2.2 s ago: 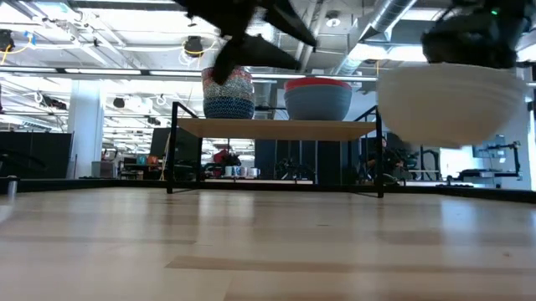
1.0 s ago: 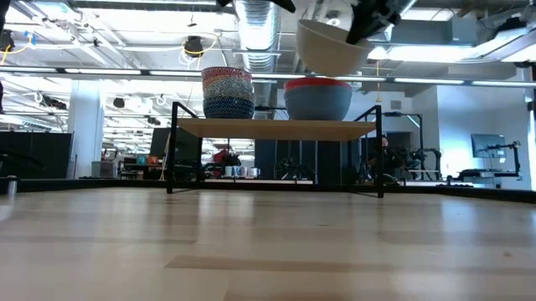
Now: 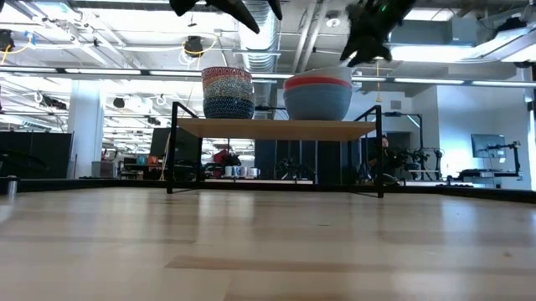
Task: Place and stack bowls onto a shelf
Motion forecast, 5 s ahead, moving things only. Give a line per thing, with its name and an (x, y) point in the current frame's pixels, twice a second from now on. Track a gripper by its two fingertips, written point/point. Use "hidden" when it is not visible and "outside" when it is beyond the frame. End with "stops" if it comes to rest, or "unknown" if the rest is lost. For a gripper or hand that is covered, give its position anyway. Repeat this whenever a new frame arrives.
robot's left gripper: (268, 19)/(286, 7) outside outside outside outside outside (277, 1)/outside outside stops
robot's right gripper: (339, 62)/(345, 69) (374, 6)/(379, 21) (414, 0)/(418, 23) outside outside outside outside outside outside outside outside

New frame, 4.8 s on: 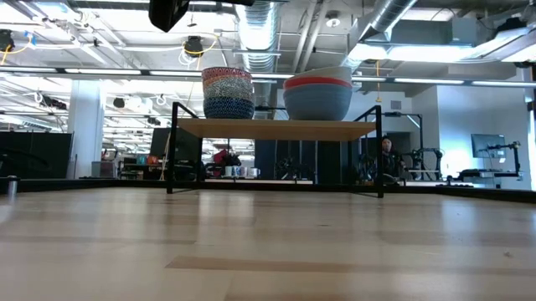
green bowl: hidden hidden (497, 42) (330, 32) (321, 80) (317, 84) stops
robot's left gripper: outside outside outside (272, 17)/outside (250, 9)/outside outside outside outside (146, 23)/(146, 23) (137, 46)/(137, 46) (140, 58)/(140, 58)
robot's right gripper: outside outside (500, 83)/(499, 84) (339, 40)/(339, 40) (335, 76)/(337, 78) (332, 13)/(337, 26) outside outside (414, 25)/(414, 25) (417, 54)/(417, 54) (422, 76)/(421, 76)

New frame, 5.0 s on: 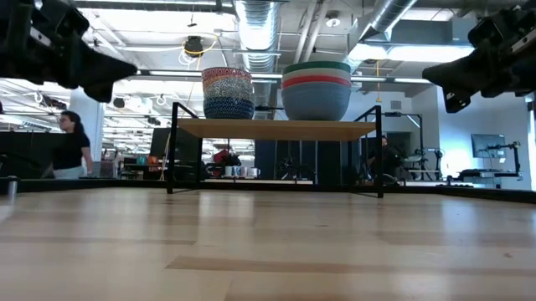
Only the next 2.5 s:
robot's right gripper: (422, 76)/(421, 76) (423, 83)/(421, 85) stops

